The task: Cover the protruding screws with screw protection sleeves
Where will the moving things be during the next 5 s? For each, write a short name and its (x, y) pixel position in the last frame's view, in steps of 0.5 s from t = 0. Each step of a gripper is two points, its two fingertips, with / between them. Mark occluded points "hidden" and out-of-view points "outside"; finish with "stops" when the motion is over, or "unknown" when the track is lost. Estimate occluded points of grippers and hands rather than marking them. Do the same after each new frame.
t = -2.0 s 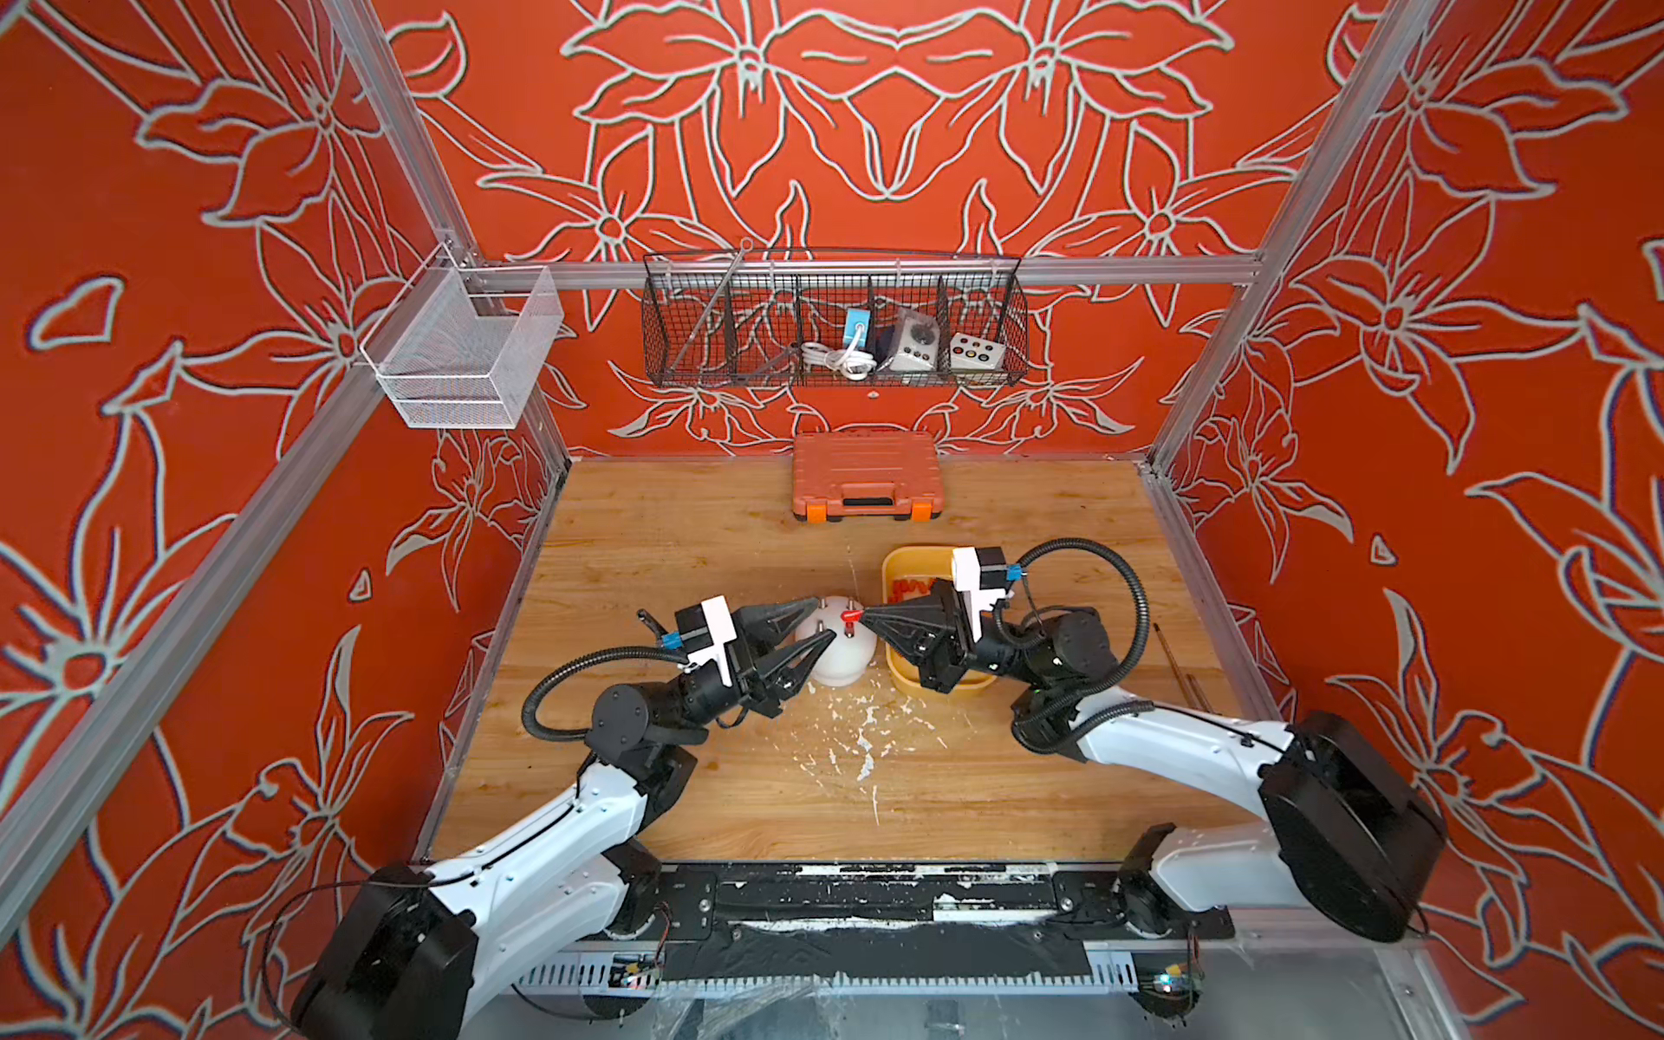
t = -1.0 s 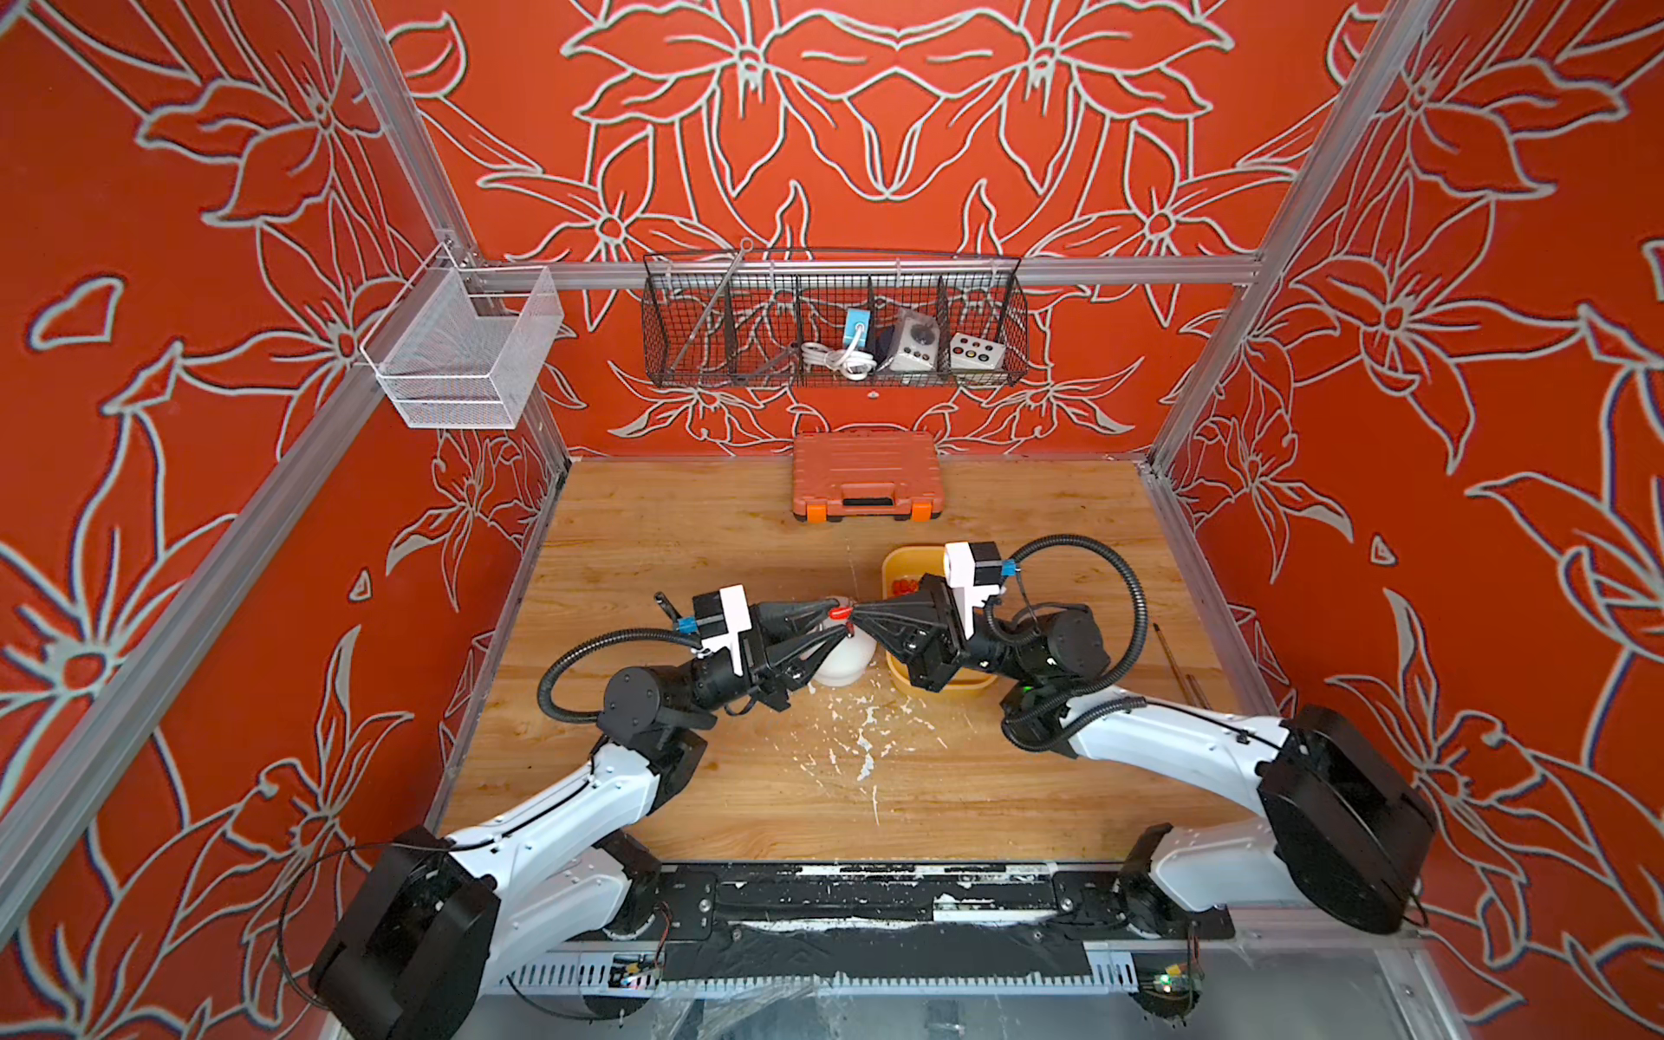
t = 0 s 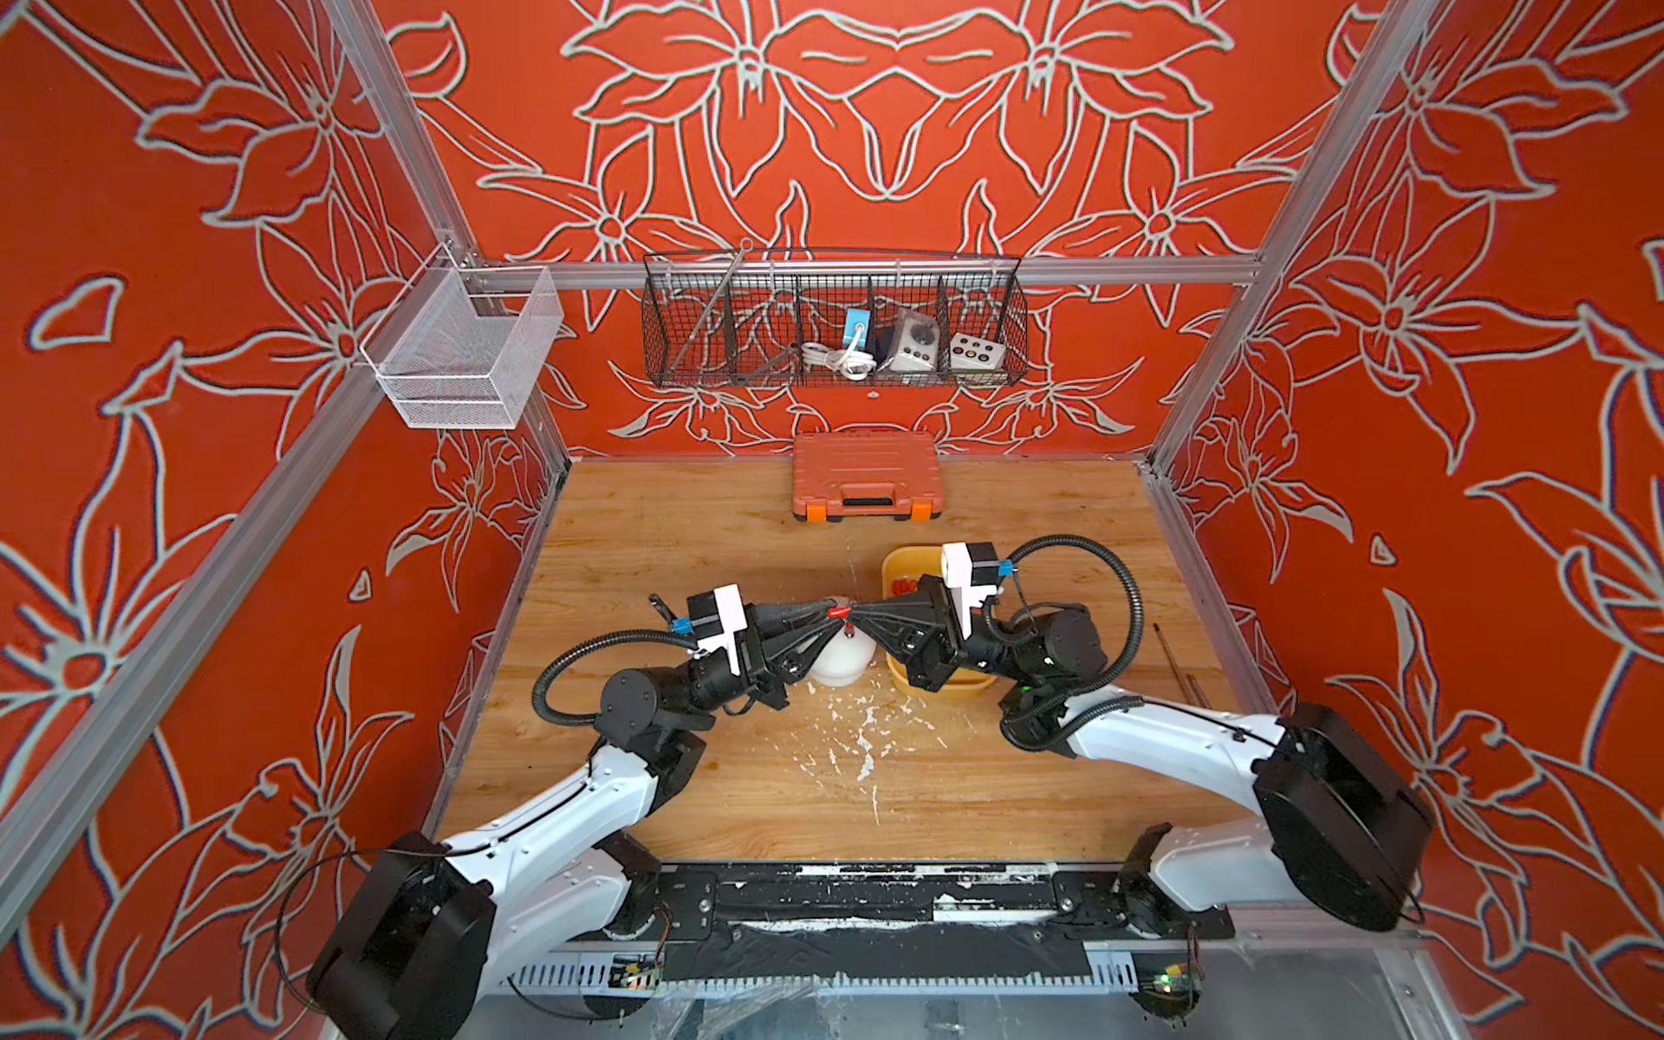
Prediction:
red screw sleeve: (840, 614) (840, 614) (842, 614) (842, 618) (832, 646) (845, 690) (845, 699) (845, 699) (845, 699) (843, 697) (839, 686)
robot's left gripper: (833, 604)/(839, 620) (833, 603)/(839, 620) (833, 609)/(836, 616) (833, 613)/(834, 617) (815, 637)/(816, 639) (836, 690)/(837, 691) stops
robot's right gripper: (850, 612)/(850, 611) (850, 612)/(850, 611) (851, 611)/(851, 611) (852, 616)/(852, 607) (897, 663)/(914, 614) (870, 704)/(883, 665) (853, 716)/(861, 680) (844, 716)/(849, 688) (842, 709)/(846, 687) (843, 701)/(844, 697) (843, 711)/(848, 684)

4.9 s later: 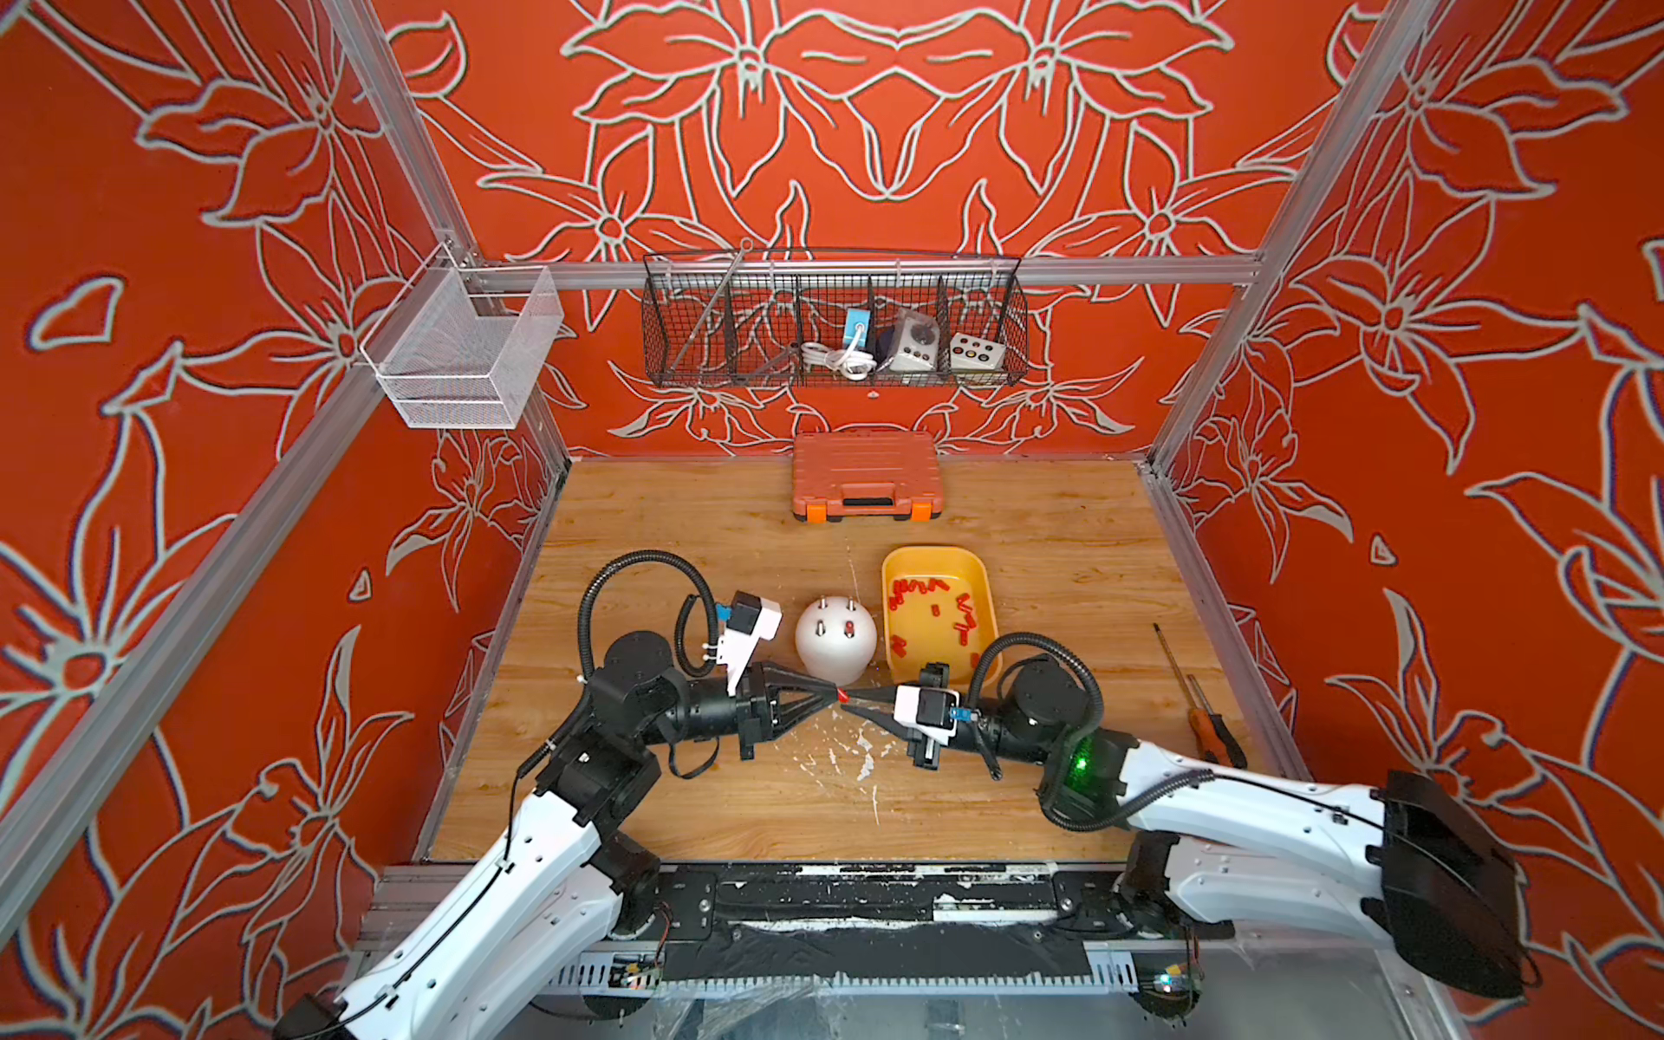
red screw sleeve: (842, 697) (826, 642) hidden hidden hidden hidden hidden hidden hidden hidden hidden
robot's left gripper: (833, 692)/(834, 694) (817, 647)/(818, 648) (818, 588)/(820, 588) stops
robot's right gripper: (841, 709)/(843, 696) (899, 707)/(918, 669) (913, 706)/(945, 661) stops

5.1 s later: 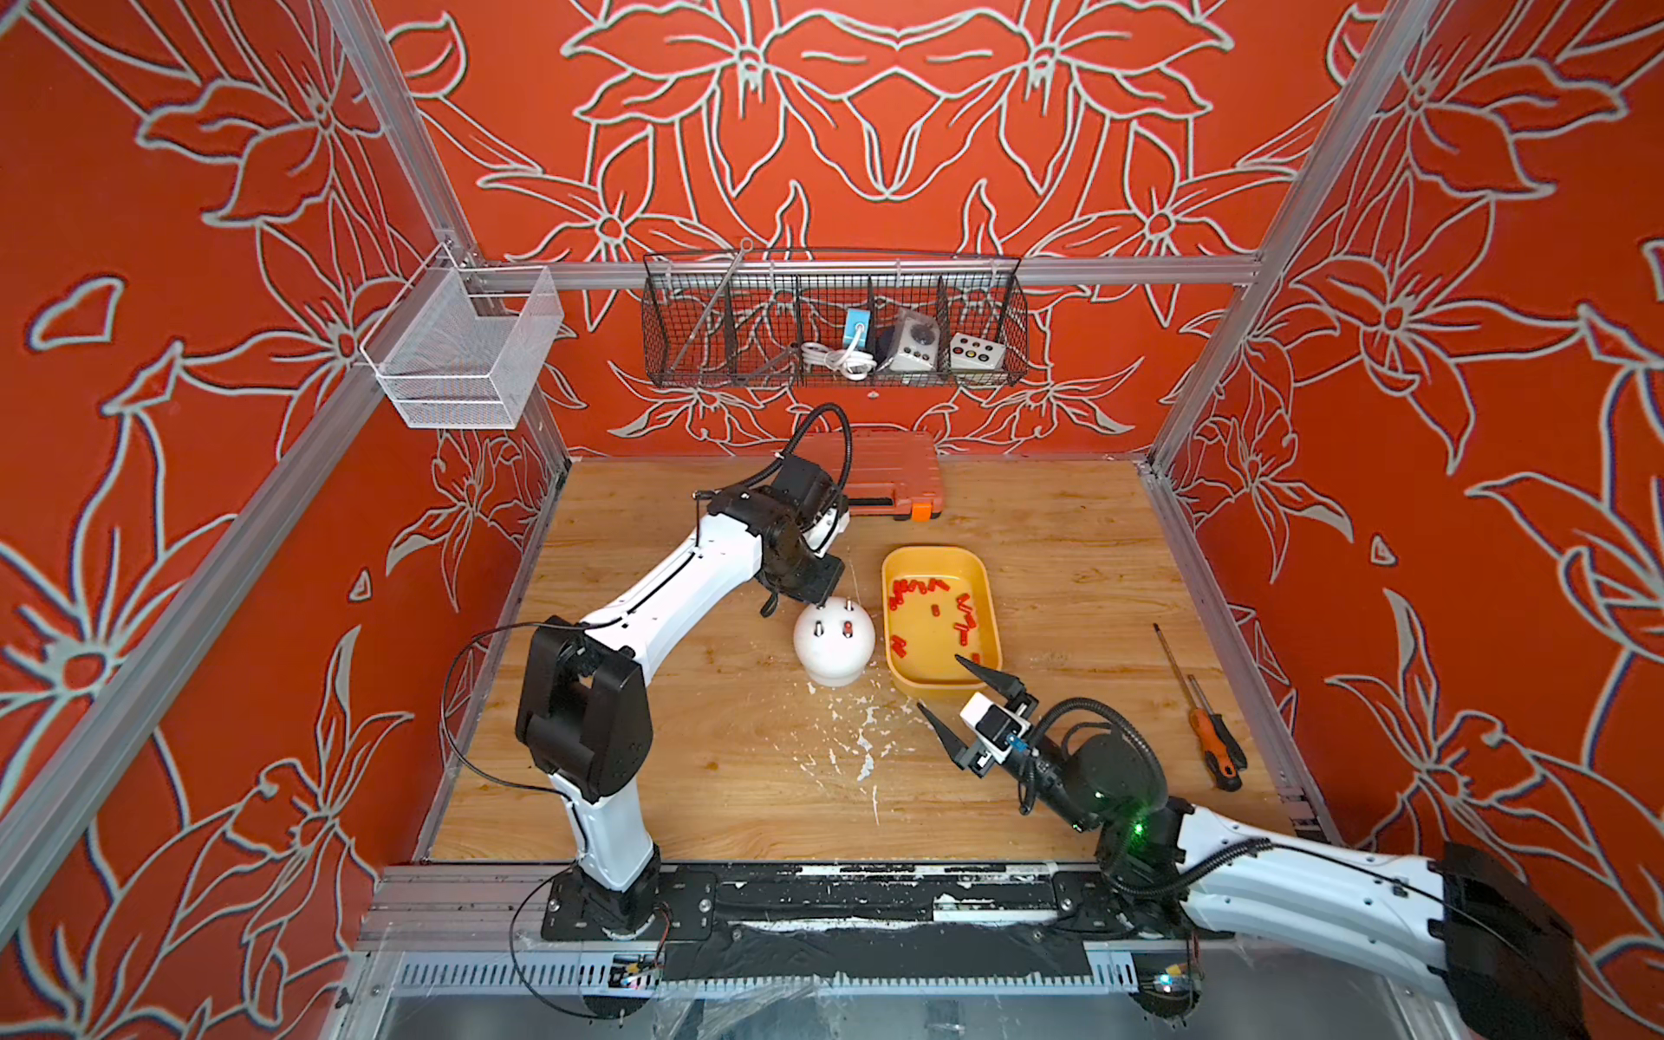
robot's left gripper: (820, 591)/(822, 592) (819, 592)/(821, 593) (819, 592)/(822, 593) (816, 589)/(818, 590) (817, 594)/(819, 595) (813, 595)/(823, 599) (803, 580)/(826, 588) (794, 574)/(814, 579) stops

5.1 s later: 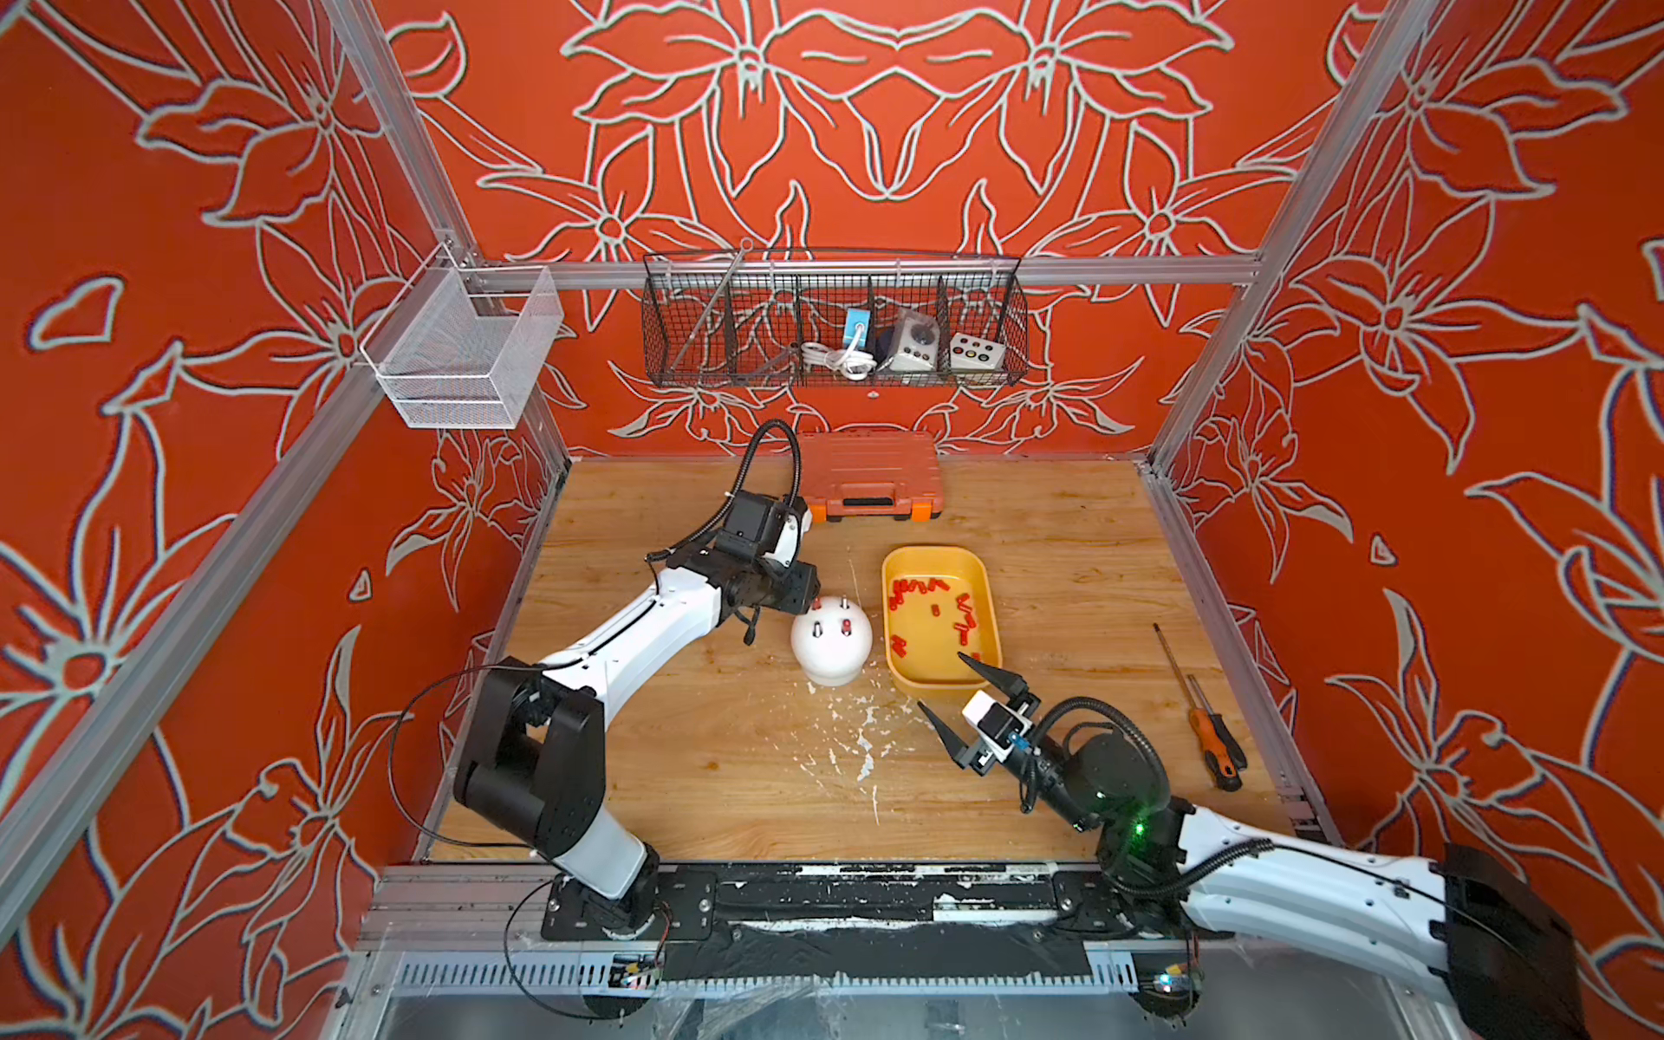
red screw sleeve: (894, 603) (894, 603) (894, 603) (894, 603) (894, 603) (894, 603) (894, 597) (894, 634) (866, 731) (861, 757) (855, 751)
robot's left gripper: (791, 581)/(818, 588) (781, 577)/(814, 585) (728, 571)/(774, 576) (765, 679)/(800, 695) (762, 681)/(798, 703) (761, 680)/(798, 703) (745, 676)/(783, 686) (798, 657)/(819, 671) (825, 710)/(832, 741) (849, 722)/(852, 767) (853, 740)/(854, 765)
robot's right gripper: (920, 701)/(957, 656) (921, 694)/(974, 640) (969, 513)/(1001, 508) (915, 595)/(929, 593) (897, 598)/(906, 598) (899, 596)/(902, 596) (903, 582)/(904, 581) (899, 635)/(899, 635) (875, 732)/(874, 731) (868, 757)/(868, 756) (864, 751)/(864, 750)

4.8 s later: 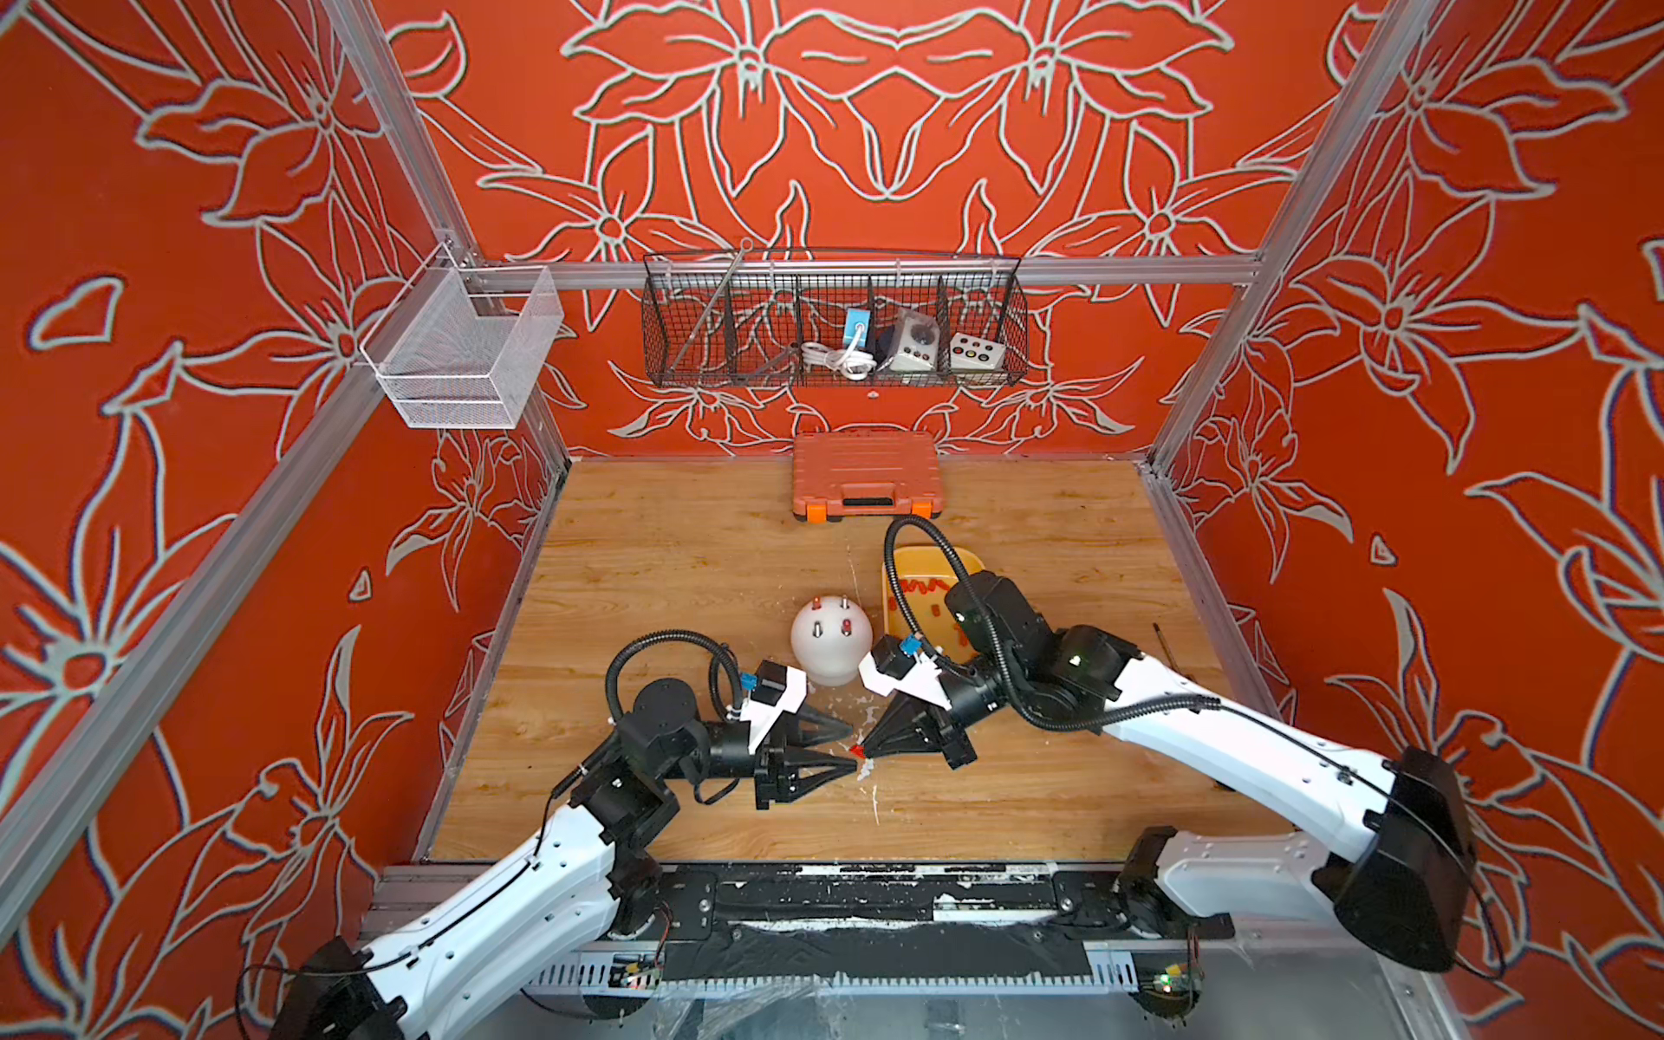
red screw sleeve: (855, 751) (855, 751) (853, 746) (858, 736) (842, 660) (842, 655) (838, 652) (835, 650) (833, 650) (832, 647) (845, 655)
robot's left gripper: (852, 733)/(854, 766) (854, 746)/(854, 758) (852, 735)/(854, 756) (853, 737)/(854, 740) (838, 661)/(838, 663) (838, 658)/(839, 660) (835, 654)/(836, 656) (830, 652)/(830, 654) (830, 652)/(831, 655) (822, 641)/(835, 667) (818, 678)/(840, 721)
robot's right gripper: (865, 753)/(865, 752) (863, 751)/(863, 749) (862, 747)/(861, 747) (860, 745)/(858, 731) (875, 662)/(882, 639) (854, 638)/(851, 622) (844, 652)/(840, 641) (844, 656)/(839, 643) (838, 651)/(835, 645) (836, 649)/(836, 648) (852, 653)/(852, 652)

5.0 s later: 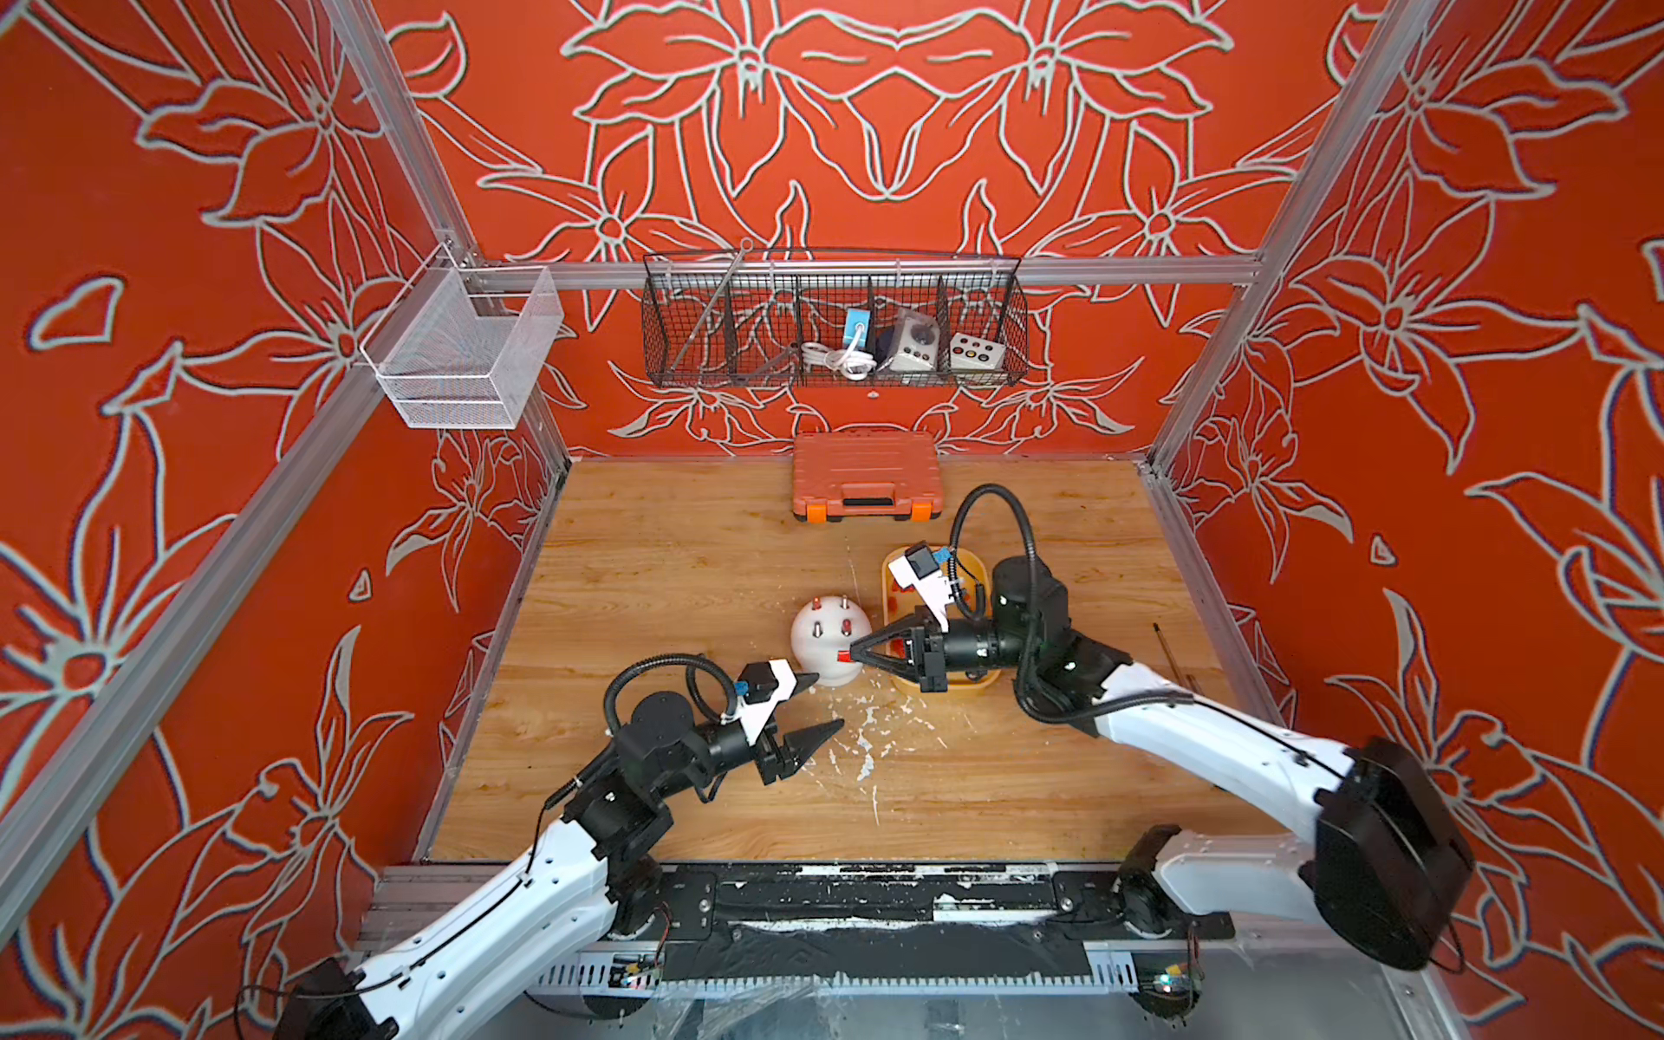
red screw sleeve: (845, 655) (876, 725) (848, 749) (848, 749) (848, 744) (852, 741) (847, 739) (845, 737) (849, 725) (859, 699) (871, 588)
robot's left gripper: (818, 678)/(840, 721) (831, 707)/(848, 758) (848, 722)/(858, 771) (849, 736)/(854, 762) (852, 746)/(853, 753) (851, 745)/(852, 748) (849, 738)/(849, 742) (848, 738)/(849, 742) (847, 733)/(850, 745) (834, 703)/(853, 762) (791, 665)/(831, 721)
robot's right gripper: (852, 653)/(852, 652) (882, 720)/(882, 719) (856, 741)/(856, 740) (853, 741)/(854, 740) (852, 739)/(852, 739) (844, 728)/(852, 711) (861, 739)/(870, 726) (851, 733)/(855, 728) (852, 730)/(852, 729) (861, 705)/(862, 704) (877, 584)/(878, 583)

